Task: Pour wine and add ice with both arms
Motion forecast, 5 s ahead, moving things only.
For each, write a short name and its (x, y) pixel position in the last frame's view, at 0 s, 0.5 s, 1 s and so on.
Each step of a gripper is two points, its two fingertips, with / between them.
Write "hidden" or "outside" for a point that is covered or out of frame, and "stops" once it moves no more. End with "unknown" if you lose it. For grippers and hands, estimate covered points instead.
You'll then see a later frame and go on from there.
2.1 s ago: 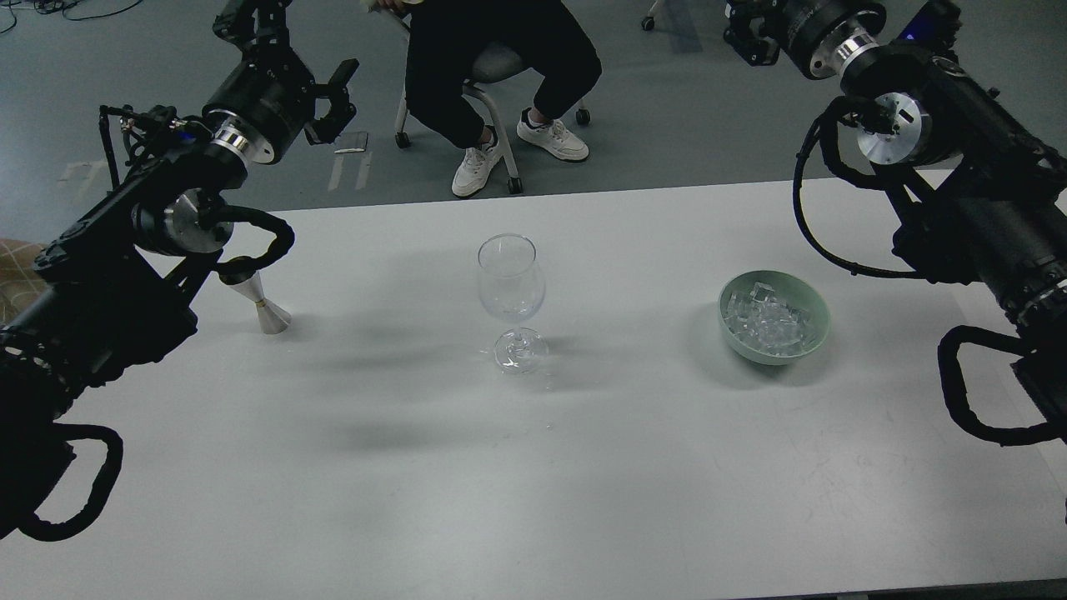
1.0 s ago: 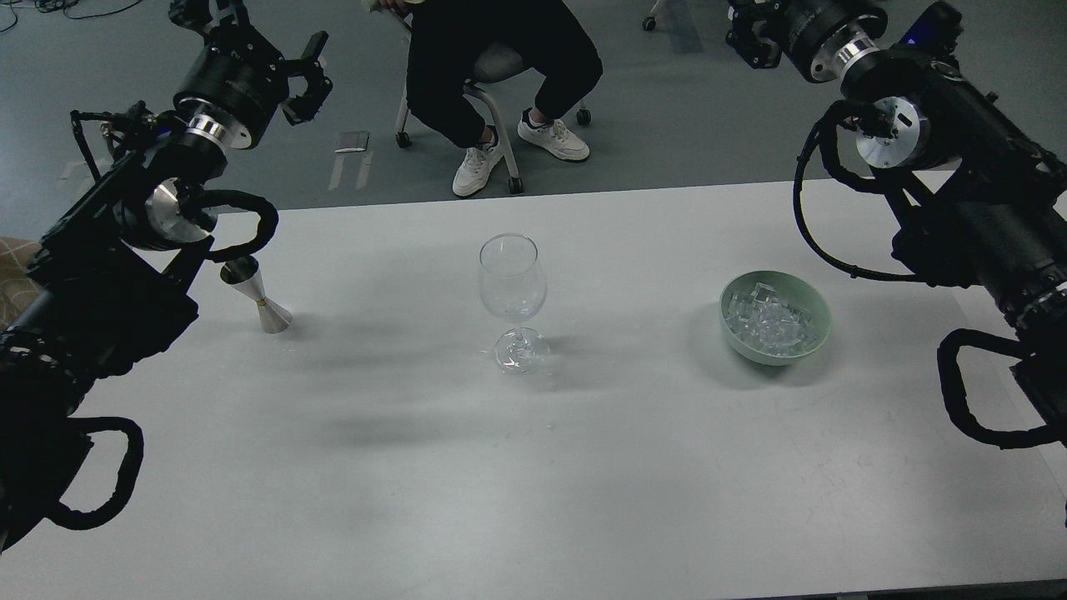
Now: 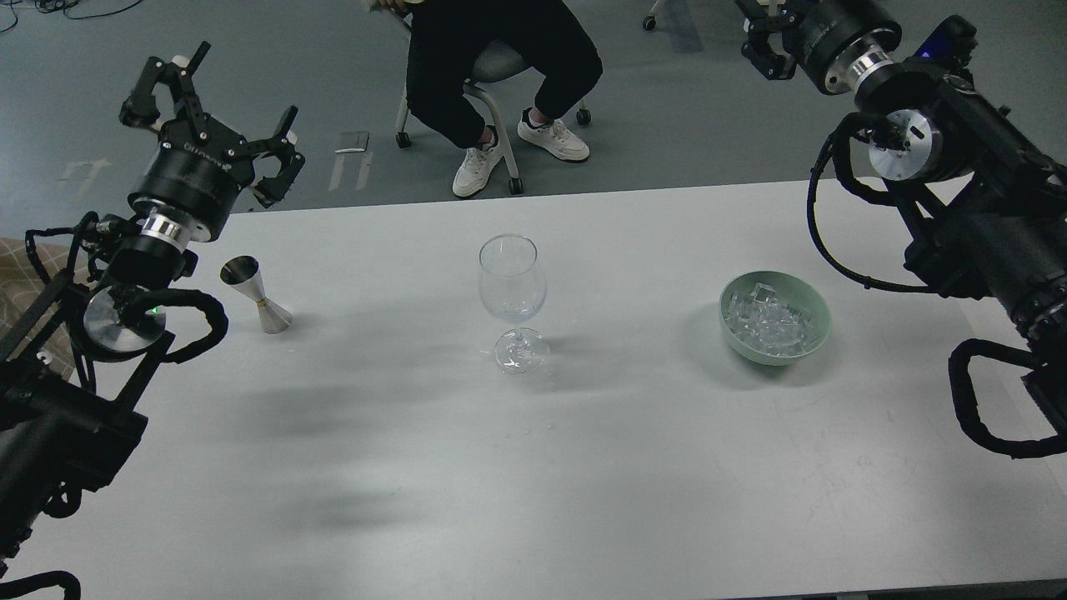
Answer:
robot's left gripper: (203, 51)/(286, 107) (155, 189)/(232, 223) (215, 267)/(251, 282) (221, 326)/(249, 335) (226, 319)/(257, 328) (227, 312)/(263, 321) (226, 300)/(262, 310) (231, 291)/(267, 299) (232, 280)/(268, 289) (235, 280)/(266, 287) (234, 274)/(263, 280)
robot's right gripper: outside outside/(748, 7) outside/(769, 10) outside/(775, 18) outside/(792, 26) outside/(793, 32) outside/(794, 46) stops

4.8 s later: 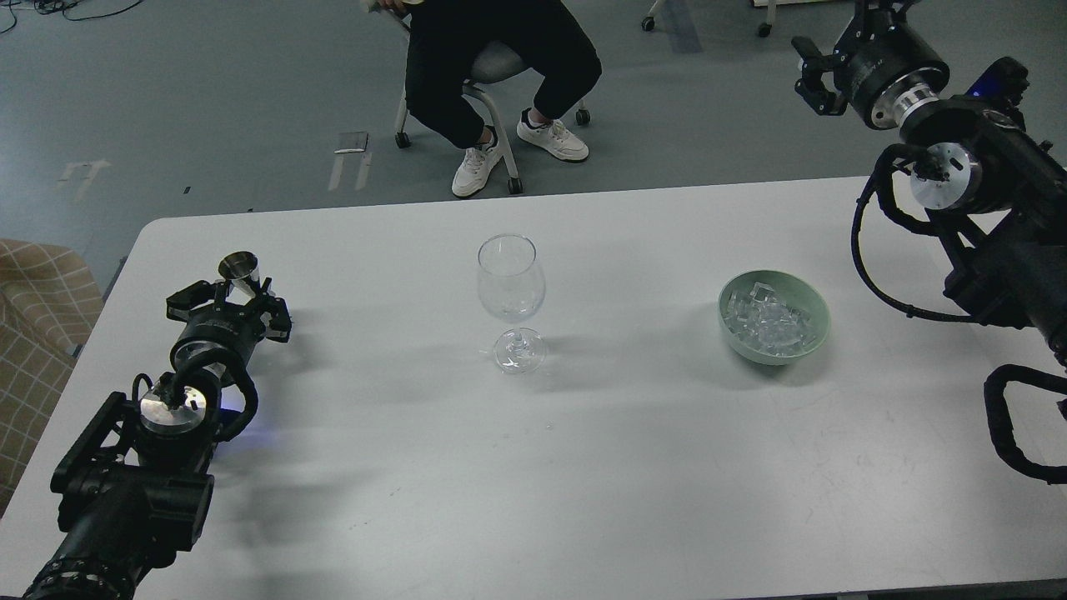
steel jigger: (253, 290) (250, 288) (244, 288) (241, 284) (238, 274) (232, 260) (218, 246) (205, 231) (220, 207) (276, 171) (333, 177)
robot's left gripper: (234, 275)/(264, 281) (232, 275)/(261, 280) (222, 271)/(253, 277) (226, 271)/(249, 275) (225, 270)/(248, 273) (222, 255)/(241, 258) (208, 236)/(226, 238) (202, 229)/(209, 229) (225, 201)/(225, 201) (290, 159)/(290, 159) (354, 188)/(354, 188)
robot's right gripper: outside/(798, 39) outside/(798, 40) outside/(798, 36) outside/(812, 35) outside/(812, 35) outside/(813, 34) outside/(813, 33) outside/(817, 32) stops

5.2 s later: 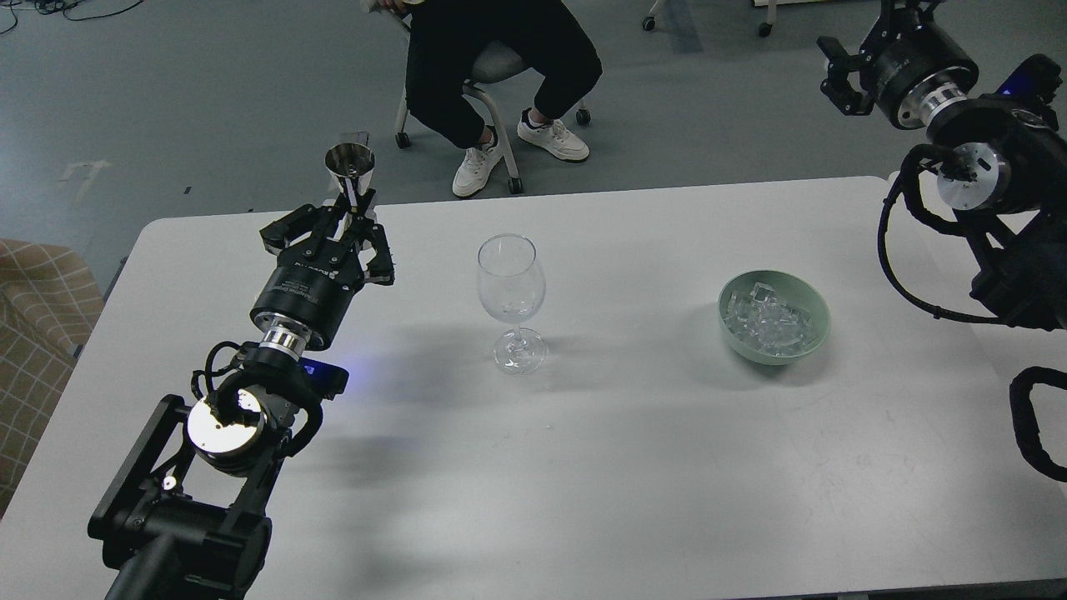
steel jigger: (353, 188) (388, 199) (414, 201) (429, 207) (439, 219) (434, 218) (432, 213) (434, 204) (435, 194) stops
robot's left gripper: (360, 190)/(360, 190) (388, 193)/(388, 193) (420, 201)/(420, 201) (435, 199)/(435, 199) (443, 208)/(443, 208) (437, 207)/(437, 207) (436, 203)/(436, 203) (434, 195)/(434, 195) (435, 185)/(435, 185) (434, 175)/(434, 175) (437, 175)/(437, 175)

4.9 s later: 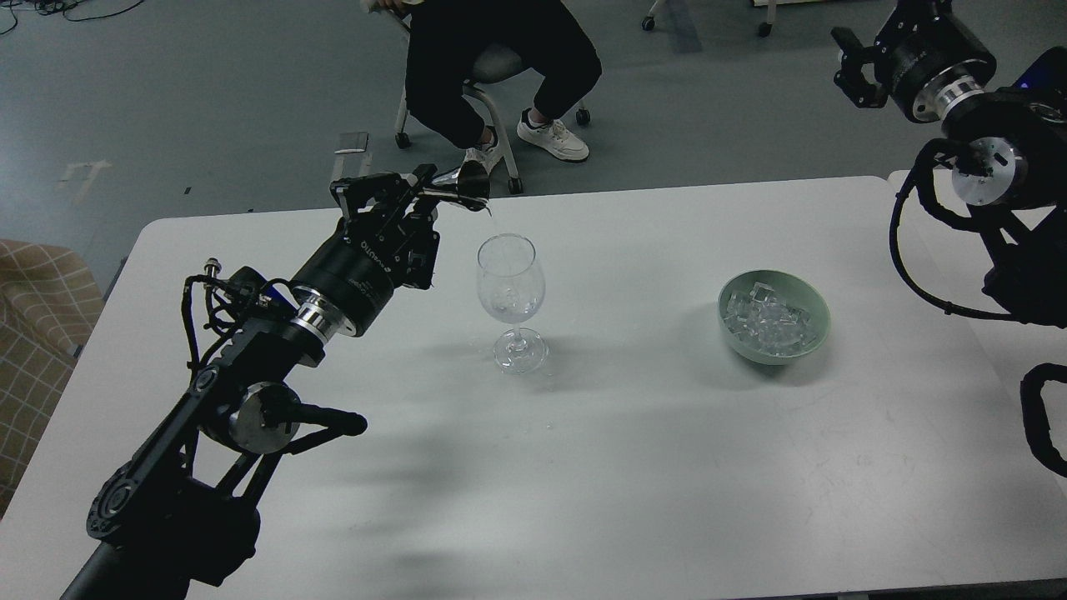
steel jigger: (438, 187) (439, 181) (440, 173) (433, 165) (432, 144) (427, 143) (333, 156) (241, 211) (234, 279) (244, 273) (246, 274)
robot's left gripper: (435, 175)/(435, 175) (434, 166)/(434, 166) (438, 159)/(438, 159) (434, 149)/(434, 149) (435, 123)/(435, 123) (437, 125)/(437, 125) (307, 111)/(307, 111) (234, 209)/(234, 209) (233, 280)/(233, 280) (243, 268)/(256, 268) (243, 270)/(260, 271)
robot's right gripper: outside/(839, 29) outside/(839, 29) outside/(843, 28) outside/(844, 27) outside/(845, 27) outside/(846, 26) outside/(864, 41) outside/(872, 62) outside/(868, 75) stops

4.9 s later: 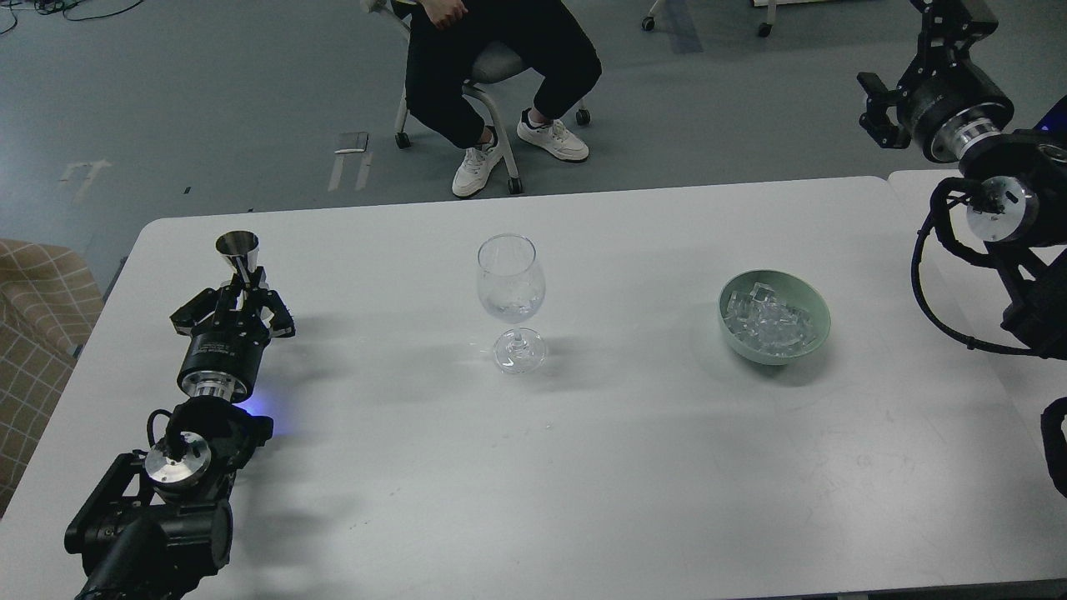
steel jigger: (245, 273) (252, 279) (258, 285) (262, 287) (267, 290) stops
robot's left gripper: (243, 270)/(257, 270) (241, 270)/(265, 271) (237, 270)/(268, 272) (230, 263)/(272, 265) (231, 256)/(274, 258) (185, 191)/(257, 199) (189, 32)/(265, 83) (183, 14)/(261, 64) (183, 36)/(267, 86) (182, 41)/(267, 87) (179, 47)/(264, 92)
robot's right gripper: outside/(864, 74) outside/(863, 75) outside/(862, 69) outside/(862, 67) outside/(860, 62) outside/(859, 59) outside/(844, 32) (779, 90)/(822, 112) (777, 277)/(823, 264) (741, 312)/(780, 301) (737, 310)/(768, 303)

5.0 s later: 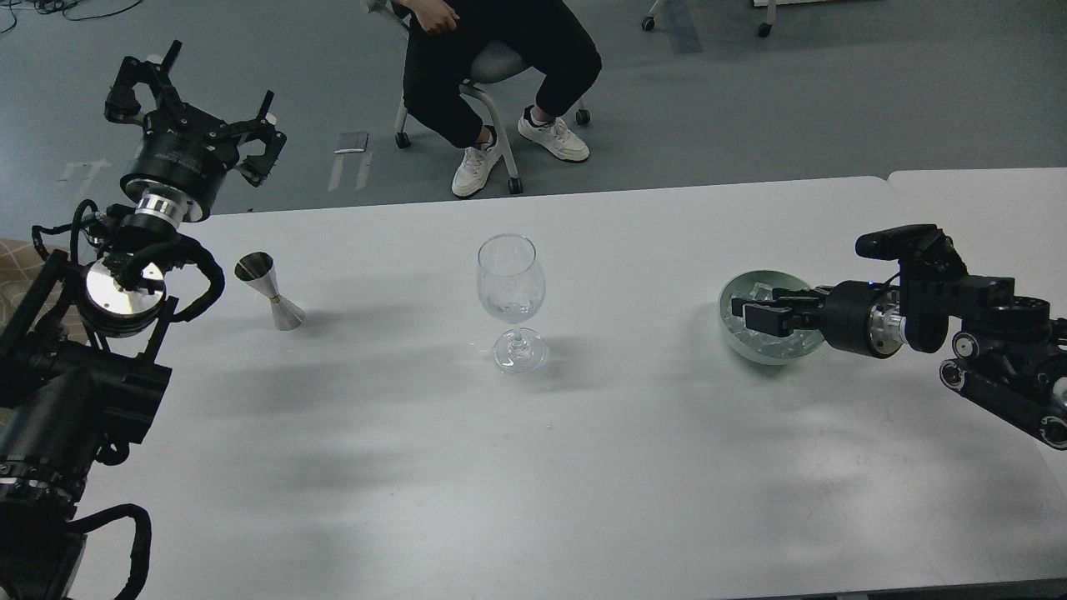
clear ice cube: (752, 310) (754, 311) (756, 307) (764, 232) (645, 186) (500, 202) (507, 220) (505, 220) (508, 256) (512, 284) (515, 305)
robot's left gripper: (179, 47)/(264, 92) (174, 53)/(259, 97) (167, 52)/(253, 96) (157, 48)/(244, 92) (147, 46)/(235, 90) (107, 41)/(200, 84) (109, 42)/(202, 85) (106, 41)/(200, 84) (102, 40)/(196, 83) (100, 39)/(195, 83) (119, 37)/(210, 82)
robot's right gripper: (738, 311)/(766, 304) (747, 314)/(764, 311) (758, 312)/(762, 312) (768, 229)/(773, 228) (631, 184)/(637, 183) (484, 205)/(491, 203) (503, 216)/(510, 213) (498, 217)/(512, 212) (488, 222)/(515, 213) (479, 213)/(530, 198) outside

